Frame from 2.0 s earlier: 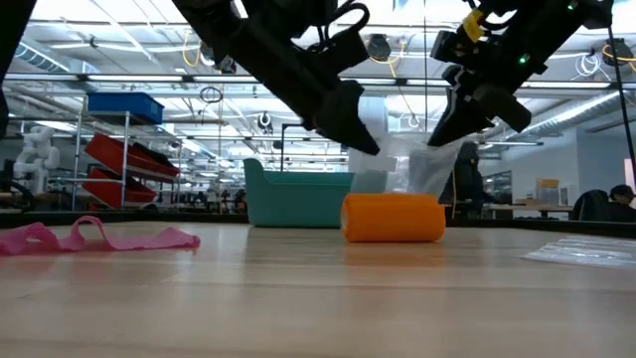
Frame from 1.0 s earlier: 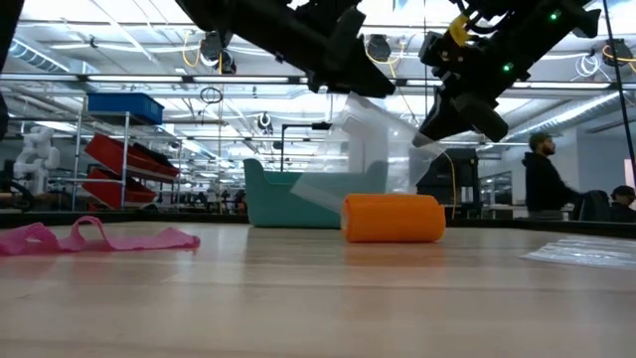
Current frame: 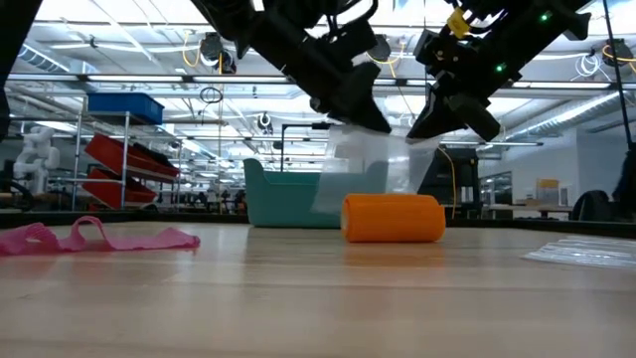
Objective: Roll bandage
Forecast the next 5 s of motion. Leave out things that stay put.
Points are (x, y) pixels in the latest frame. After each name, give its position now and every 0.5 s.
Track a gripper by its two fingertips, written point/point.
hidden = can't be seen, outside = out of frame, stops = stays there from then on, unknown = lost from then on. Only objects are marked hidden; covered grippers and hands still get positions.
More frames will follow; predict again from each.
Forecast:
orange bandage roll: (394, 218) (394, 218) (394, 218) (394, 218) (394, 218) (394, 218) (400, 218) (418, 205) (432, 185) (435, 186) (444, 196)
clear zip bag: (374, 173) (386, 179) (390, 183) (390, 196) (391, 203) (392, 204) (387, 204) (383, 204) (387, 204) (387, 203) (386, 194)
robot's left gripper: (380, 129)/(387, 130) (367, 144)/(372, 146) (373, 145)/(373, 145) (369, 188)/(369, 188) (375, 192)/(375, 192) (373, 196)/(373, 196) (369, 198)/(369, 198) (360, 198)/(360, 198) (375, 188)/(375, 188) (380, 190)/(380, 190) (395, 180)/(395, 180)
robot's right gripper: (408, 140)/(408, 140) (408, 140)/(408, 140) (408, 144)/(408, 143) (410, 140)/(411, 136) (433, 171)/(420, 165) (415, 226)/(395, 206) (403, 224)/(398, 222) (423, 189)/(425, 190) (427, 173)/(430, 179) (439, 191)/(443, 196) (447, 202)/(452, 206)

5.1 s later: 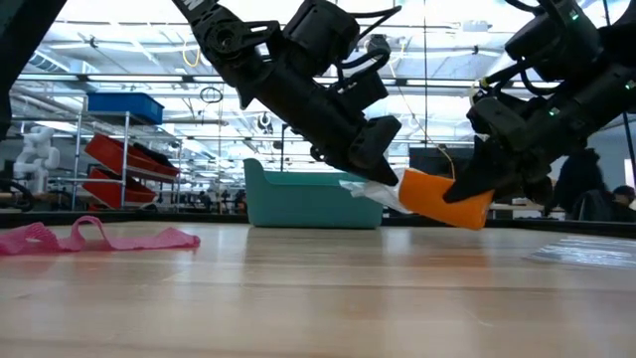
orange bandage roll: (445, 198) (443, 199) (436, 192) (433, 192) (432, 197) (432, 189) (449, 173) (469, 150) (413, 148) (420, 135) (417, 140)
clear zip bag: (387, 192) (391, 178) (382, 181) (379, 185) (382, 188) (410, 201) (430, 193) (455, 167) (401, 144) (406, 128) (404, 129)
robot's left gripper: (395, 180)/(395, 180) (408, 166)/(408, 166) (408, 174)/(409, 174) (417, 171)/(417, 171) (417, 170)/(417, 170) (417, 177)/(417, 177) (417, 154)/(417, 154) (430, 120)/(430, 120) (393, 86)/(393, 86) (386, 67)/(386, 66) (380, 87)/(380, 86)
robot's right gripper: (448, 203)/(453, 207) (443, 202)/(449, 206) (431, 189)/(437, 194) (436, 197)/(444, 209) (427, 191)/(437, 203) (427, 152)/(441, 188) (454, 125)/(455, 150) (459, 73)/(451, 92) (473, 35)/(456, 57) (482, 27)/(460, 49) (449, 68)/(437, 72)

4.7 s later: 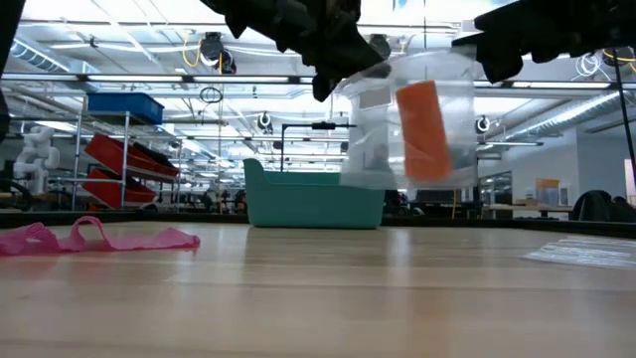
orange bandage roll: (423, 130) (413, 146) (419, 142) (417, 135) (412, 128) (407, 120) (402, 113) (413, 106) (407, 113) (397, 127) (382, 144)
clear zip bag: (408, 121) (400, 134) (404, 133) (403, 126) (401, 117) (399, 108) (396, 102) (408, 93) (405, 101) (395, 114) (383, 130)
robot's left gripper: (386, 73)/(386, 72) (380, 87)/(380, 86) (380, 86)/(380, 86) (390, 56)/(390, 56) (384, 73)/(385, 65) (355, 61)/(358, 48) (327, 76)/(329, 68) (338, 72)/(340, 68) (349, 77)/(352, 74) (345, 77)/(345, 77) (333, 94)/(333, 94)
robot's right gripper: (473, 24)/(452, 44) (439, 91)/(431, 87) (430, 82)/(427, 80) (426, 77)/(426, 77) (420, 62)/(420, 62) (419, 61)/(419, 61) (419, 54)/(419, 54) (423, 45)/(423, 45) (423, 44)/(423, 44) (432, 82)/(432, 82) (450, 72)/(445, 84)

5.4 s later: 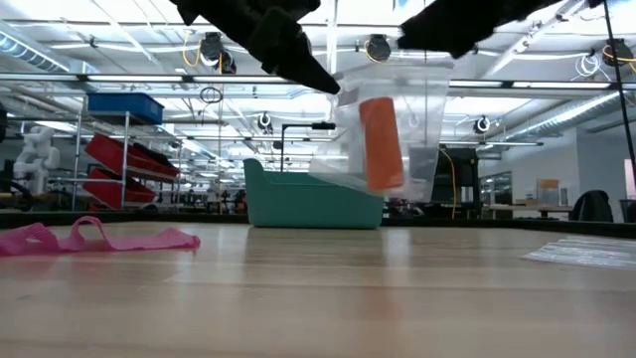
orange bandage roll: (382, 143) (365, 159) (356, 164) (375, 159) (379, 160) (383, 161) (378, 164) (366, 170) (357, 173) (361, 170) (343, 170)
clear zip bag: (384, 131) (372, 146) (363, 154) (373, 148) (374, 150) (375, 151) (373, 154) (368, 157) (364, 159) (368, 156) (351, 150)
robot's left gripper: (336, 90)/(336, 90) (330, 98)/(330, 98) (329, 99)/(329, 99) (329, 99)/(329, 99) (327, 102)/(327, 102) (324, 105)/(324, 105) (322, 107)/(322, 107) (318, 111)/(318, 111) (323, 105)/(323, 105) (326, 101)/(326, 101) (337, 87)/(337, 87)
robot's right gripper: (400, 32)/(396, 44) (334, 75)/(335, 76) (329, 90)/(330, 90) (328, 87)/(328, 87) (345, 92)/(345, 92) (393, 96)/(393, 96) (432, 103)/(432, 103) (449, 109)/(449, 109) (389, 42)/(388, 47) (359, 84)/(359, 92) (365, 105)/(365, 105)

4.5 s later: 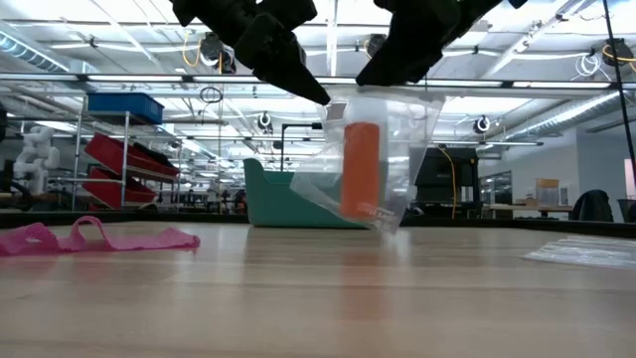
orange bandage roll: (361, 170) (343, 170) (355, 152) (372, 138) (380, 133) (367, 141) (322, 154) (315, 167) (321, 178) (329, 187) (331, 188)
clear zip bag: (368, 156) (351, 150) (359, 127) (372, 113) (378, 112) (366, 122) (326, 136) (318, 153) (323, 163) (330, 172) (332, 174)
robot's left gripper: (326, 101)/(326, 101) (337, 87)/(337, 87) (323, 96)/(324, 94) (325, 102)/(326, 98) (329, 119)/(329, 118) (319, 69)/(320, 68) (263, 55)/(264, 55) (245, 50)/(247, 49) (245, 50)/(247, 49) (247, 51)/(248, 50) (261, 50)/(262, 50)
robot's right gripper: (359, 84)/(359, 92) (365, 105)/(365, 105) (383, 96)/(383, 96) (401, 67)/(401, 67) (401, 68)/(401, 68) (390, 83)/(390, 83) (341, 109)/(341, 109) (325, 137)/(325, 137) (323, 136)/(323, 136) (325, 114)/(328, 123) (362, 74)/(364, 80)

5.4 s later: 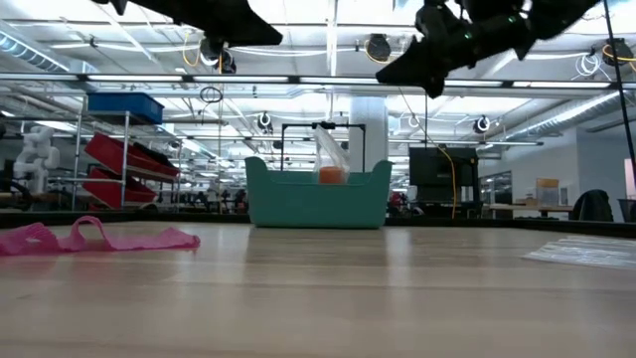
robot's left gripper: (279, 42)/(280, 40) (298, 76)/(299, 75) (305, 81)/(306, 80) (277, 119)/(278, 118) (276, 99)/(276, 98) (283, 67)/(283, 65) (279, 72)/(279, 70) (269, 88)/(268, 86) (273, 68)/(273, 66) (268, 93)/(268, 91) (268, 92)/(268, 90)
robot's right gripper: (376, 77)/(376, 78) (392, 115)/(392, 115) (370, 105)/(370, 105) (345, 117)/(347, 118) (330, 134)/(341, 137) (326, 135)/(336, 138) (330, 141)/(339, 144) (330, 141)/(338, 144) (326, 104)/(335, 107) (331, 138)/(342, 140) (330, 163)/(335, 164)

